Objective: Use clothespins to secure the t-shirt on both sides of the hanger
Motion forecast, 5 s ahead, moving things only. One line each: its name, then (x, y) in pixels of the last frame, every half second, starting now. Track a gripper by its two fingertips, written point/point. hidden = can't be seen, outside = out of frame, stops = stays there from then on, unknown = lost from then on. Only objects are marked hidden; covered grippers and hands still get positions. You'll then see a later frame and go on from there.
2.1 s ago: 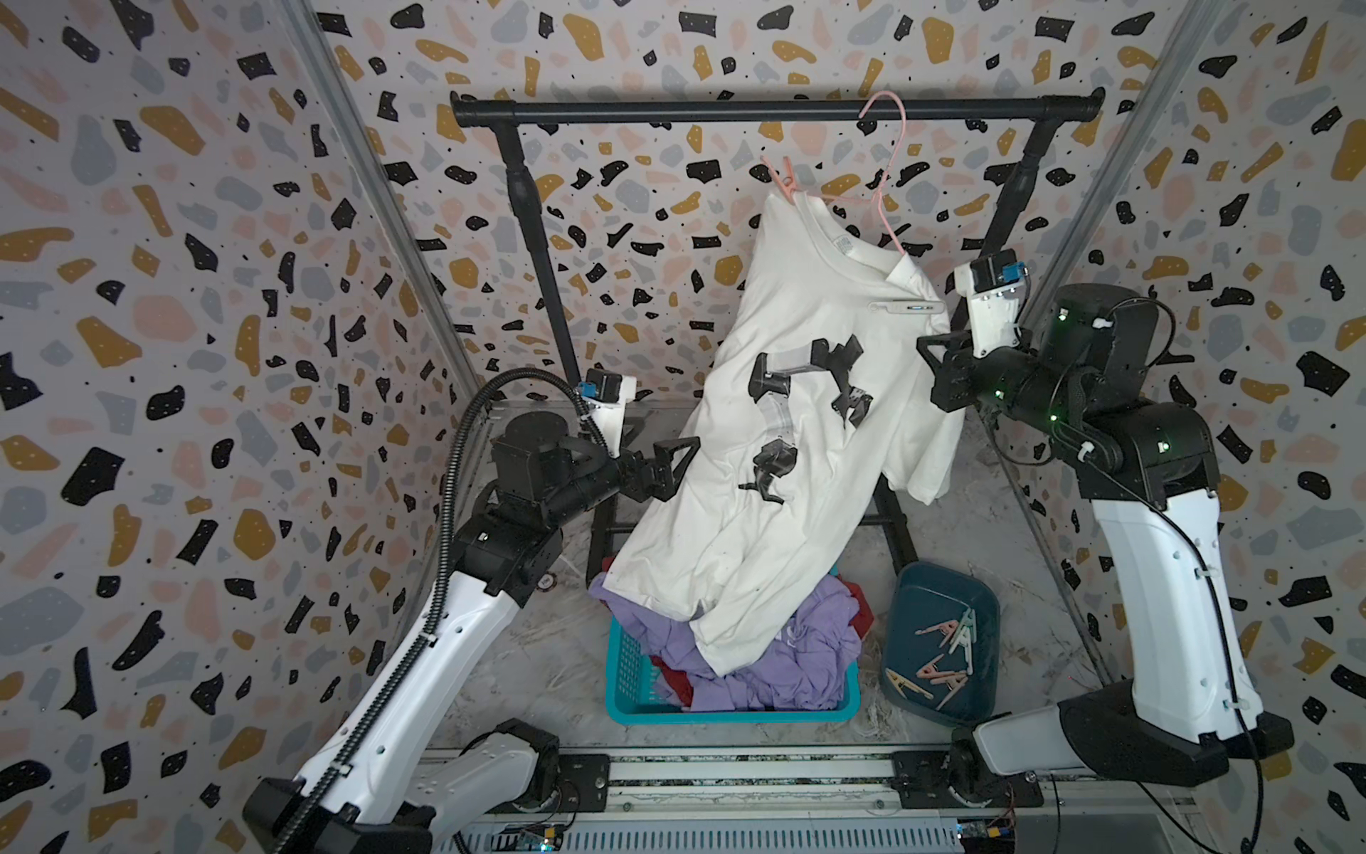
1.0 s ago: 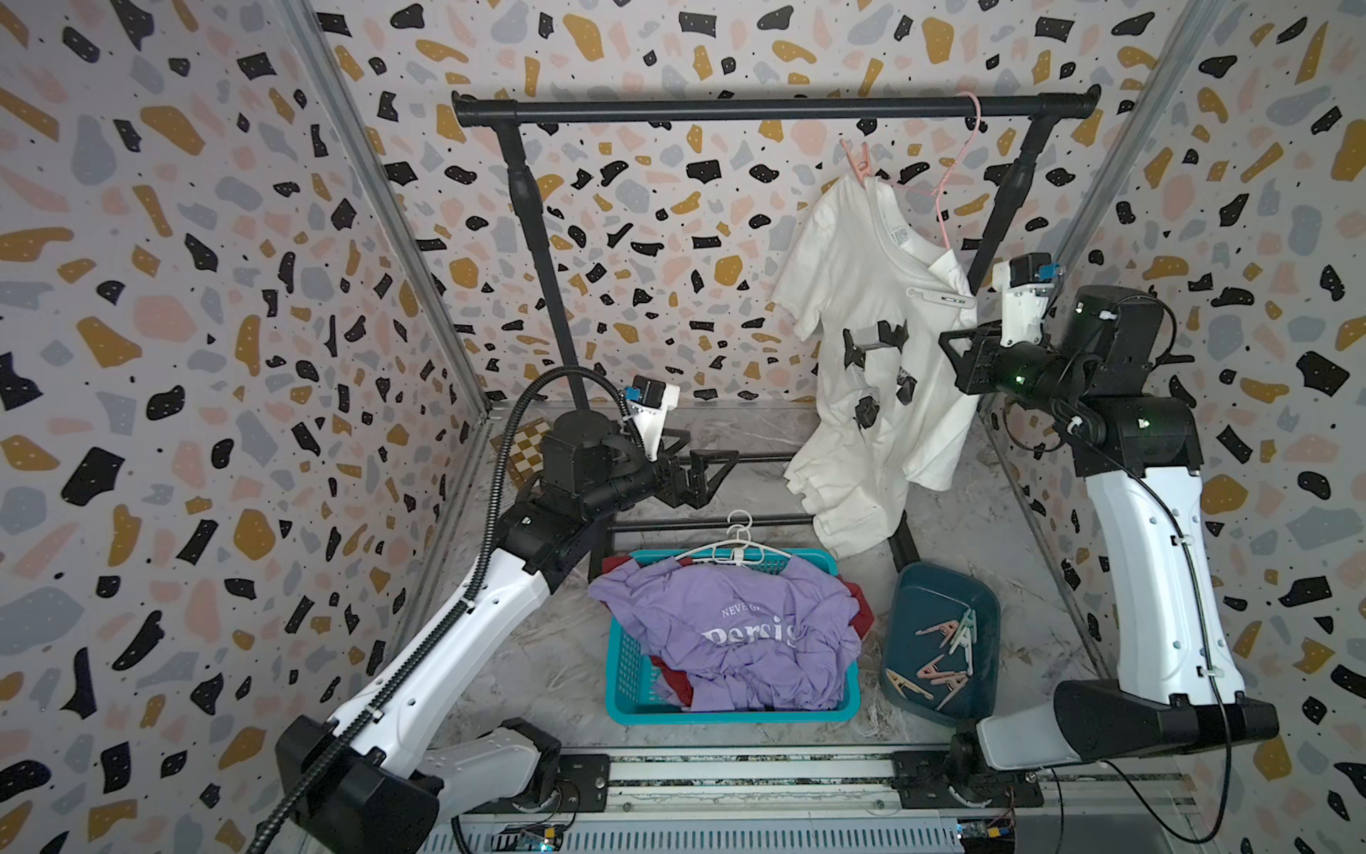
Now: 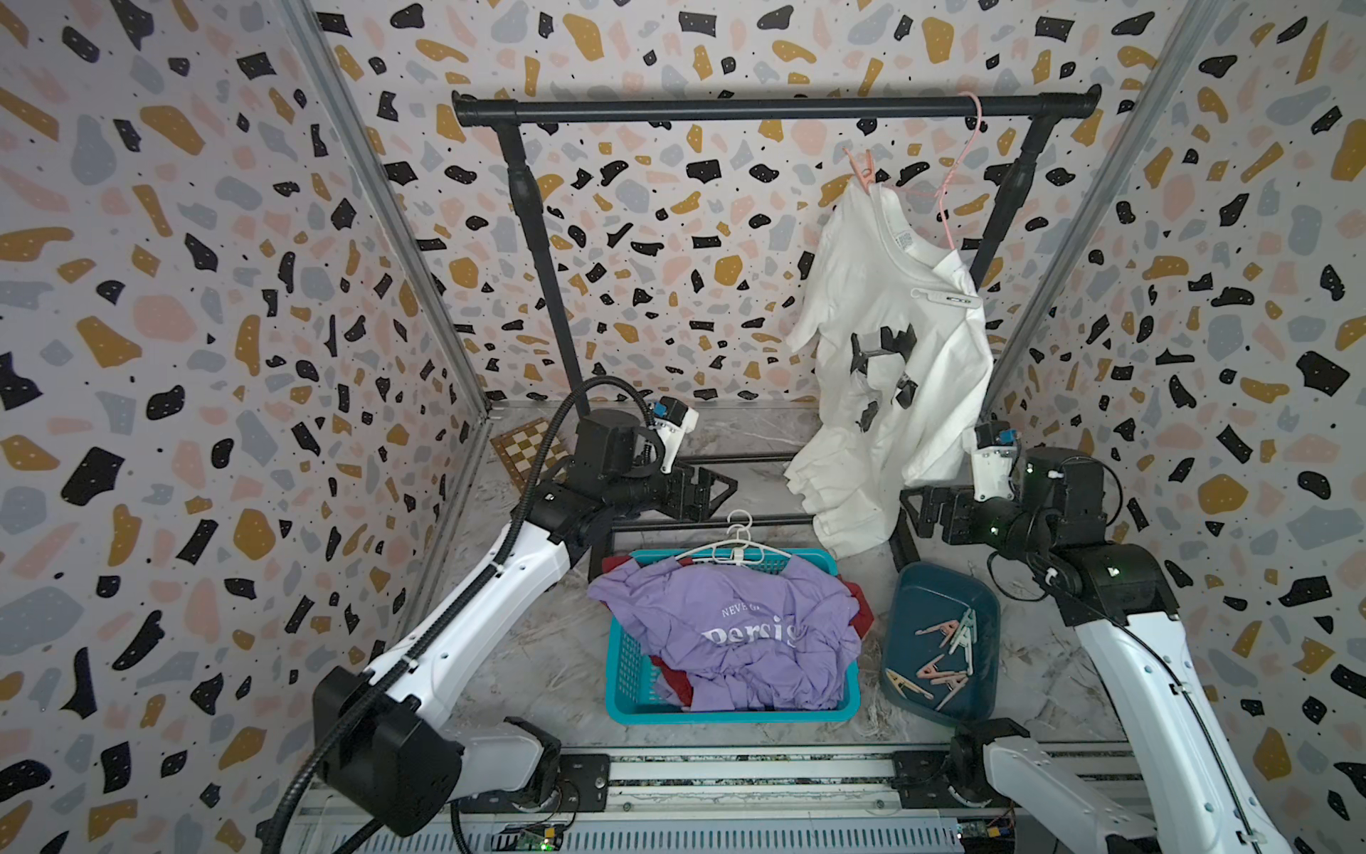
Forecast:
robot's left gripper: (695, 472)/(734, 485) (711, 496)/(744, 501) (729, 500)/(754, 500) (744, 510)/(763, 510) (751, 514)/(764, 514) (752, 522)/(763, 526) (759, 528)/(760, 529) stops
robot's right gripper: (901, 495)/(956, 493) (848, 563)/(892, 552) (837, 561)/(877, 551) (828, 567)/(870, 557) (825, 567)/(866, 557) (826, 566)/(868, 555) (842, 569)/(889, 565) (886, 594)/(939, 611) (898, 629)/(941, 658) (921, 610)/(947, 639) (911, 620)/(933, 644)

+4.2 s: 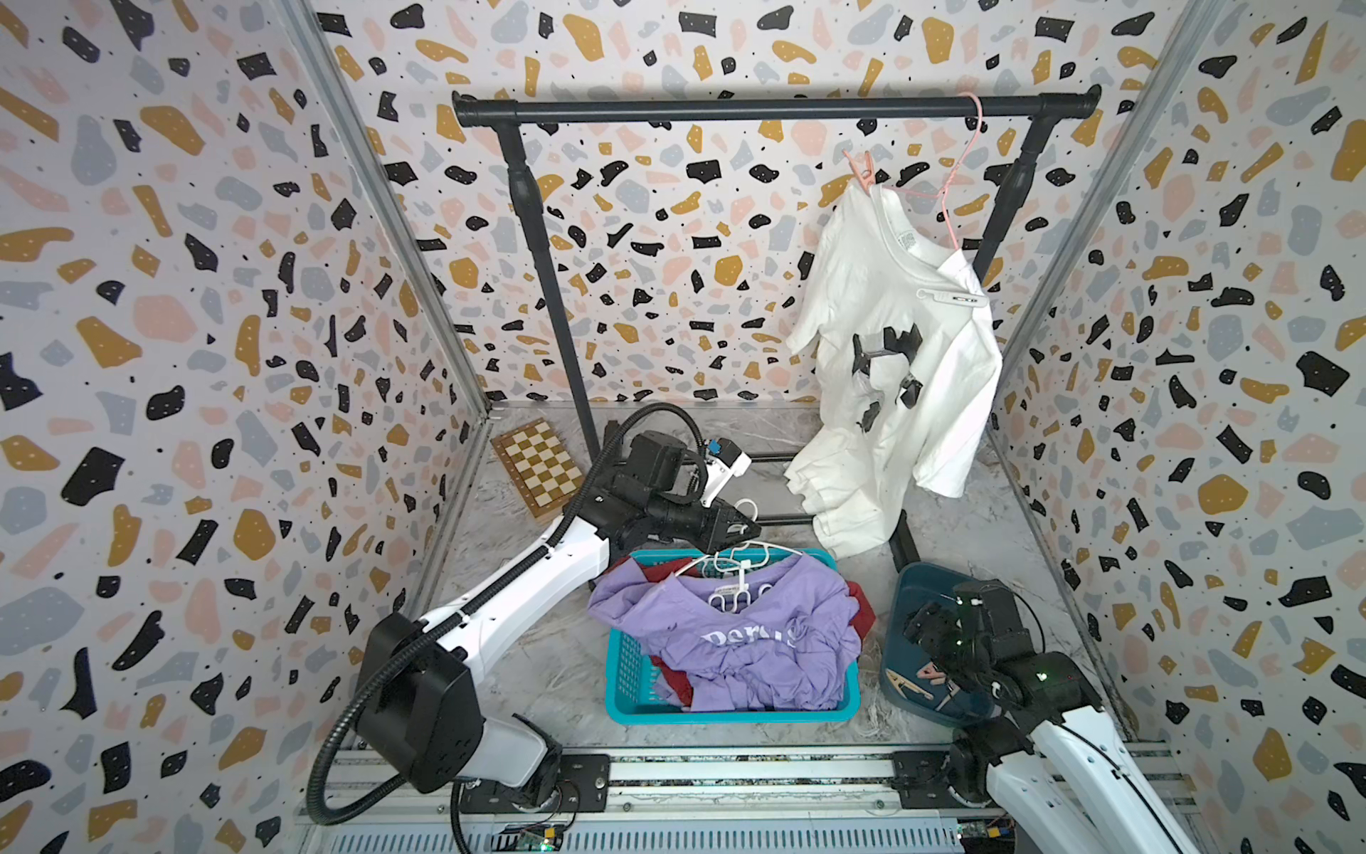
robot's right gripper: (908, 620)/(942, 651) (913, 616)/(937, 643) (913, 619)/(934, 643) (918, 628)/(933, 643) (914, 628)/(928, 640) (920, 631)/(921, 632) (905, 627)/(918, 635) (907, 620)/(927, 632) (906, 622)/(918, 628) (912, 613)/(914, 614) (914, 592)/(916, 592)

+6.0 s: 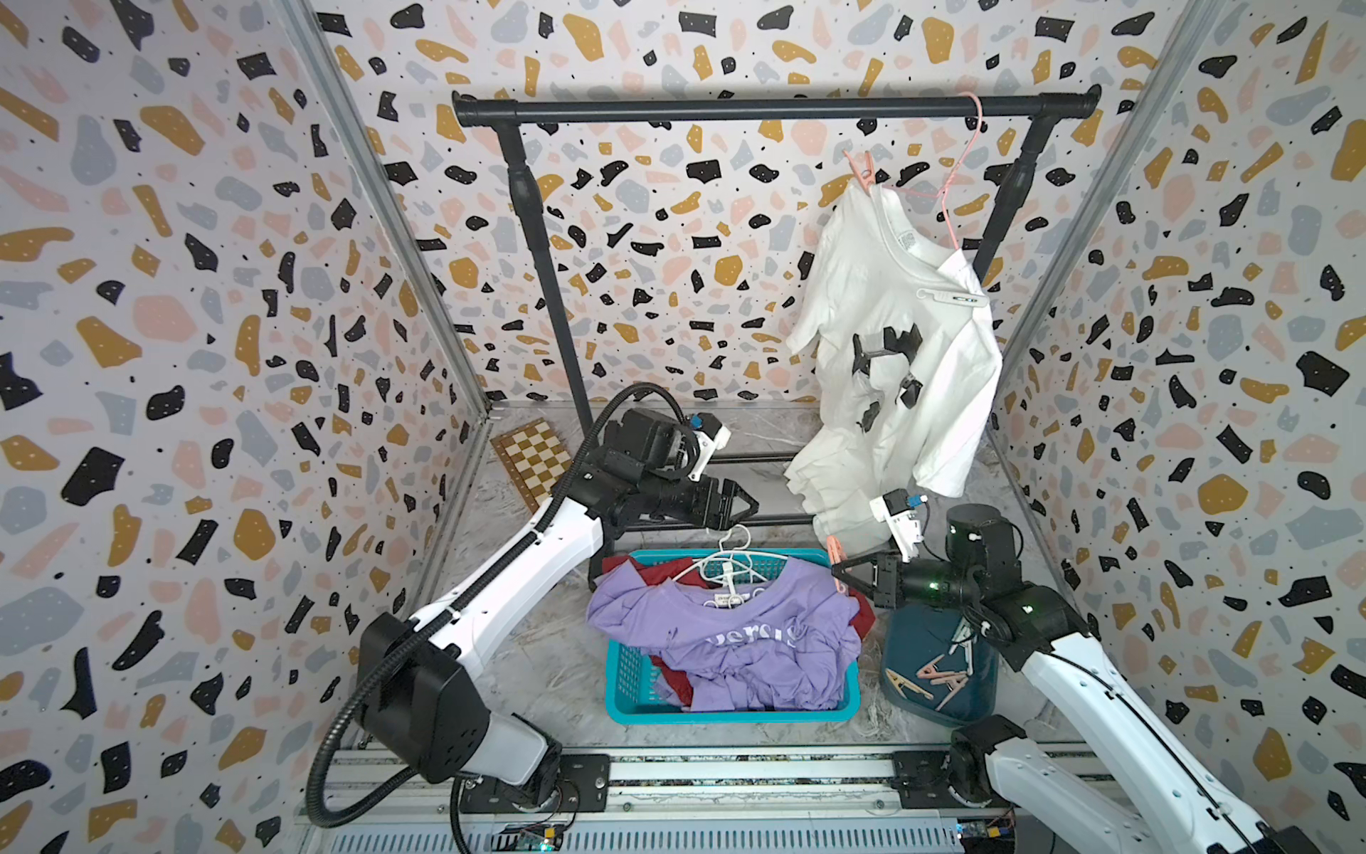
pink clothespin: (834, 551) (807, 527) (783, 497) (774, 491) (771, 489) (771, 487) (771, 487) (771, 487) (771, 487) (771, 485) (767, 472)
robot's left gripper: (724, 500)/(757, 508) (762, 486)/(778, 494) (766, 465)/(775, 469) (771, 460)/(777, 464) (772, 462)/(776, 464) (773, 461)/(775, 463) (771, 466)/(777, 470) (773, 467)/(776, 469) (773, 468)/(776, 469) (773, 467)/(776, 468) (765, 449)/(769, 449)
robot's right gripper: (833, 569)/(834, 569) (801, 539)/(801, 539) (780, 506)/(781, 506) (771, 493)/(771, 494) (769, 492)/(769, 492) (768, 493)/(768, 493) (766, 485)/(766, 485) (765, 487)/(766, 488) (766, 486)/(766, 487) (767, 481)/(769, 483) (789, 454)/(799, 456)

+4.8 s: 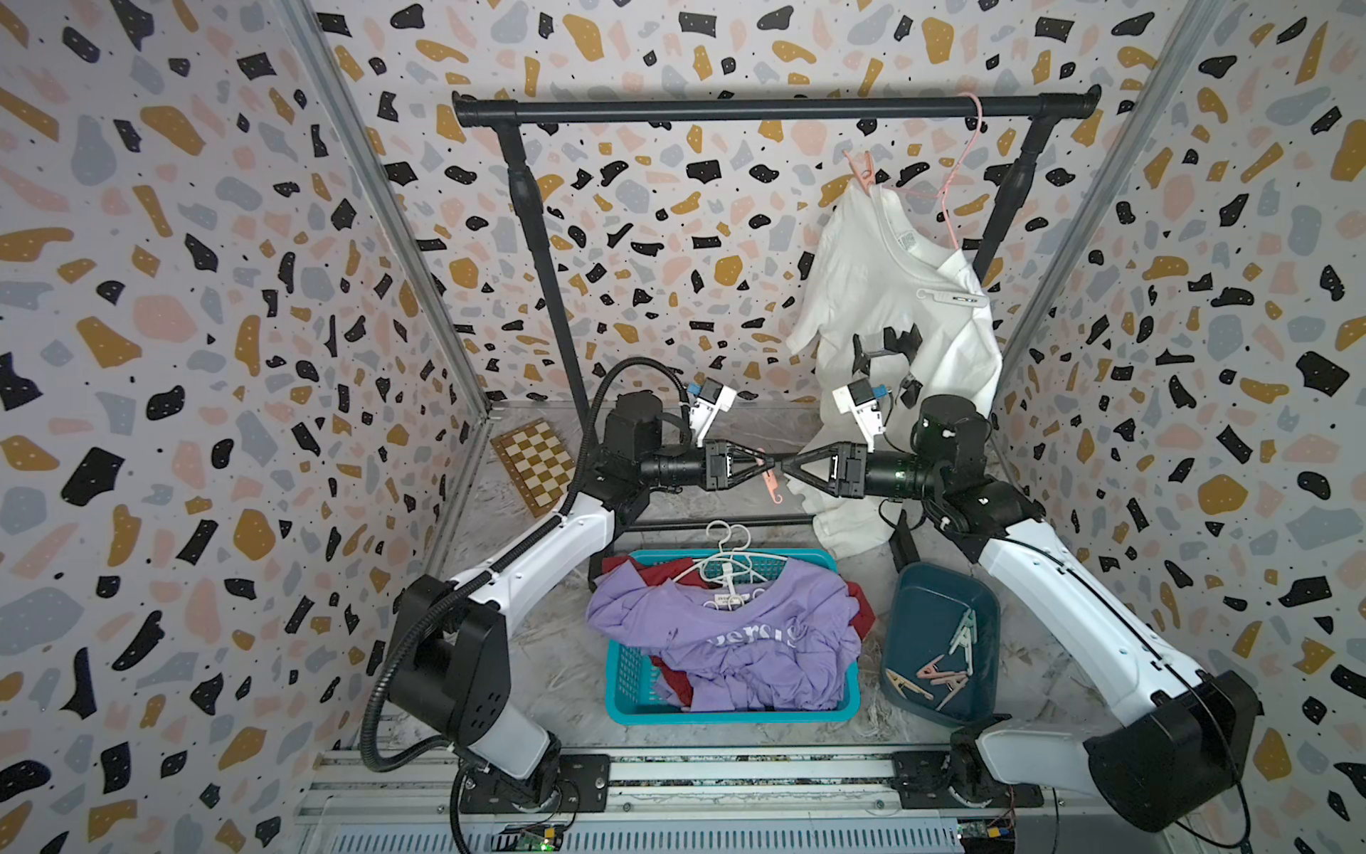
pink clothespin: (771, 483) (761, 455) (754, 432) (756, 424) (756, 423) (757, 423) (759, 423) (761, 423) (783, 432) (807, 472) (813, 499)
robot's left gripper: (771, 462)/(774, 463) (752, 432)/(756, 431) (742, 415)/(745, 412) (743, 407)/(746, 403) (745, 403)/(747, 399) (745, 401)/(747, 397) (747, 404)/(748, 400) (744, 422)/(754, 404) (717, 449)/(735, 434) (704, 481)/(723, 477) (704, 516)/(720, 512)
robot's right gripper: (781, 465)/(789, 467) (789, 446)/(801, 455) (787, 409)/(789, 426) (761, 413)/(760, 429) (754, 410)/(752, 422) (751, 407)/(750, 417) (750, 409)/(750, 416) (752, 411)/(753, 414) (788, 432)/(792, 434) (815, 473)/(820, 473) (818, 506)/(823, 505)

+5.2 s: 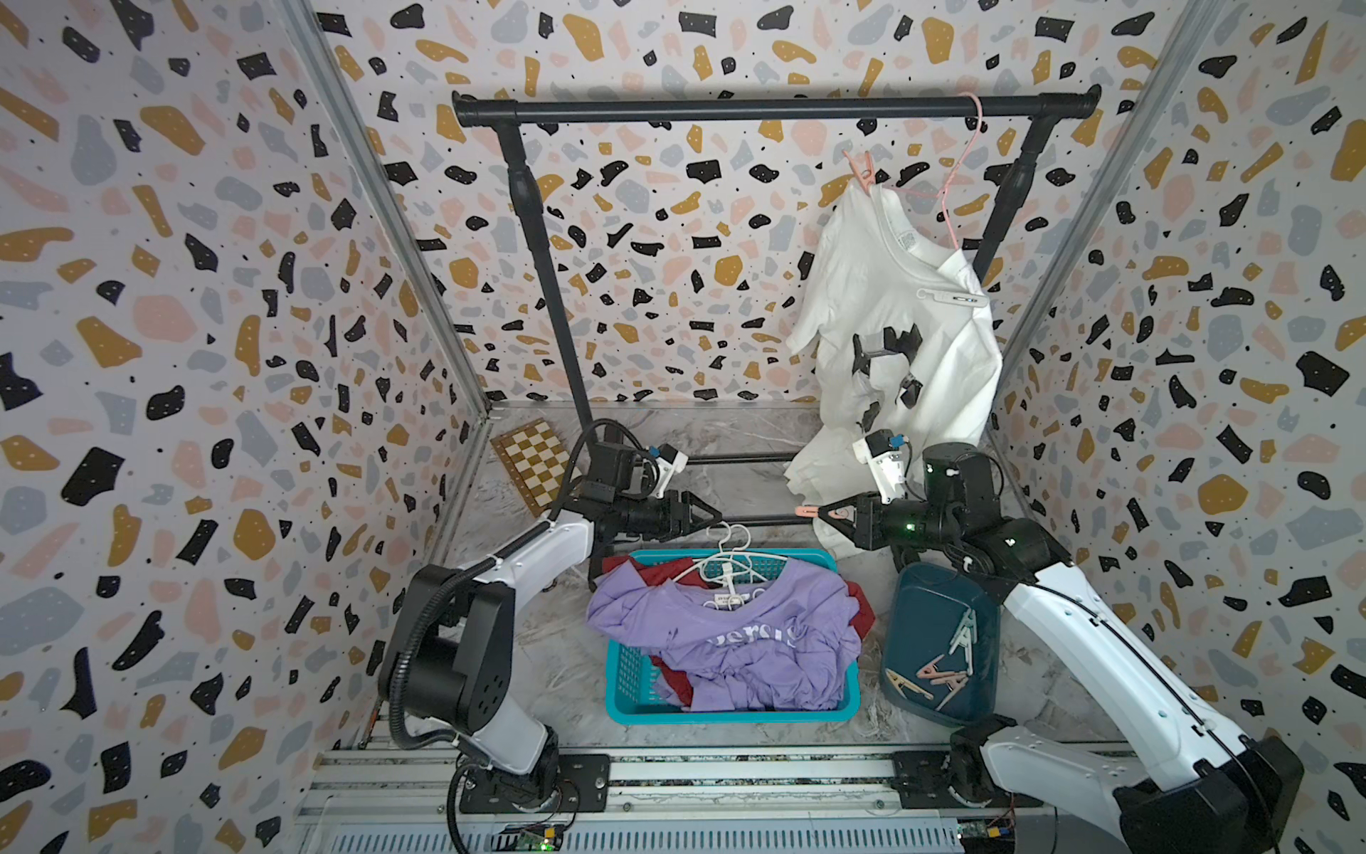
white wire hanger: (730, 559) (730, 559) (730, 557) (731, 550) (732, 543) stops
pink clothespin: (815, 510) (815, 517) (822, 527) (836, 538) (844, 548) (829, 557) (820, 564) hidden hidden hidden hidden
robot's left gripper: (705, 523)/(720, 519) (718, 533)/(728, 530) (727, 525)/(731, 524) (735, 515)/(737, 515) (737, 505)/(737, 505) stops
robot's right gripper: (820, 512)/(824, 511) (820, 517)/(825, 516) (826, 528)/(831, 526) (833, 543)/(839, 541) (838, 555)/(844, 551) (833, 566)/(839, 560) (822, 573)/(828, 567) (813, 570)/(818, 564) (810, 565)/(816, 559) (807, 563)/(813, 556) (794, 577)/(829, 541)

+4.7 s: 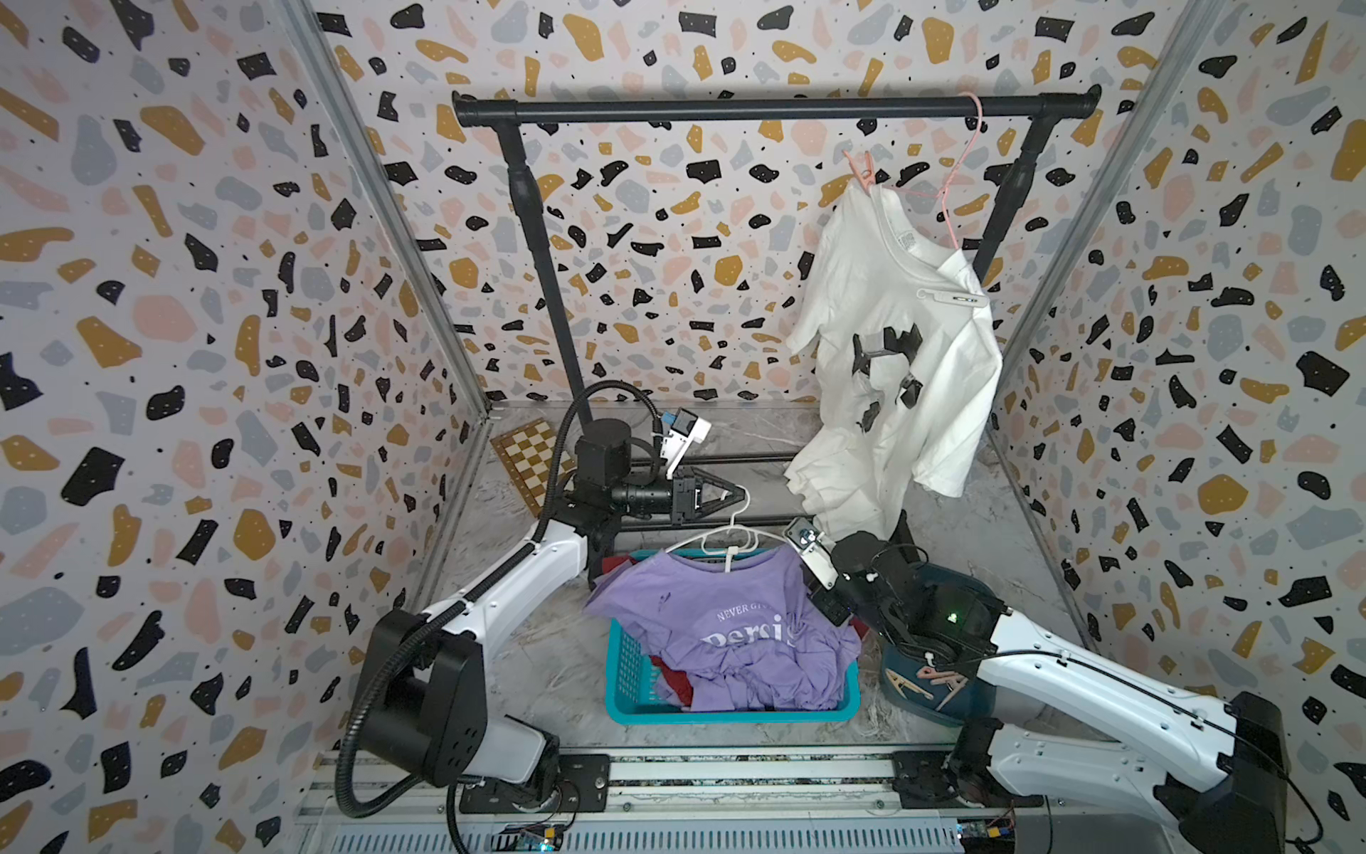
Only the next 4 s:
robot's left gripper: (744, 495)/(744, 495) (741, 504)/(742, 505) (735, 507)/(737, 508) (711, 508)/(736, 511) (688, 508)/(723, 511) stops
robot's right gripper: (803, 567)/(818, 550) (790, 579)/(836, 536) (850, 545)/(904, 533) (899, 563)/(945, 577) (915, 604)/(954, 637) (914, 631)/(945, 663) (912, 642)/(940, 672) stops

